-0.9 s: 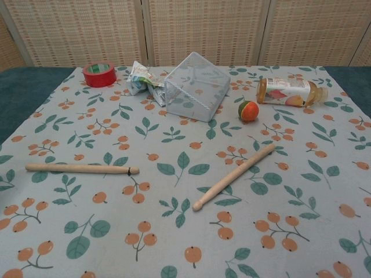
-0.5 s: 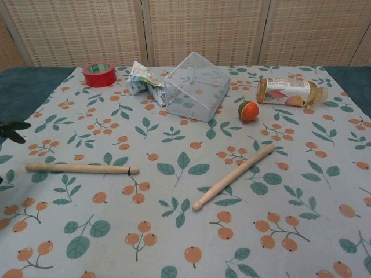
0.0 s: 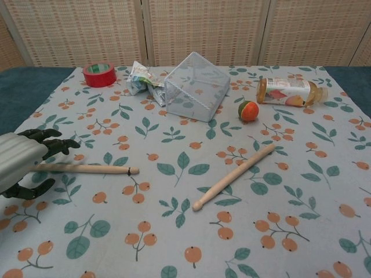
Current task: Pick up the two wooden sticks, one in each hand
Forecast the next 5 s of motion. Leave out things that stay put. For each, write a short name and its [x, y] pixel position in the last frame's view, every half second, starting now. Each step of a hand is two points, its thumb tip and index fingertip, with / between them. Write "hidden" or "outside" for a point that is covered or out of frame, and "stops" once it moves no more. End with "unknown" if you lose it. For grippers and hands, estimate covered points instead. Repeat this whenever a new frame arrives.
wooden drumstick with black band: [82, 169] [82, 169] [81, 170] [80, 164] [59, 142] [39, 135] [36, 136] [37, 136] [38, 136] [48, 125] [62, 110]
plain wooden drumstick: [234, 176] [234, 176] [234, 176] [234, 176] [234, 176] [234, 176] [235, 177] [236, 180] [236, 171] [211, 151] [174, 129]
left robot hand: [54, 181]/[79, 146] [59, 180]/[74, 163] [57, 175]/[64, 167] [56, 172]/[60, 163] [38, 155]/[42, 144] [17, 150]/[21, 139] [15, 150]/[18, 139] [15, 150]/[18, 140] [17, 150]/[20, 139] [26, 143]/[26, 134] [38, 134]/[33, 127]
right robot hand: outside outside outside outside [370, 148]/[359, 114] [294, 166]/[270, 138] [264, 173]/[249, 159] [258, 174]/[253, 165] [260, 170]/[256, 161] [239, 159]/[237, 149] [207, 147]/[207, 135]

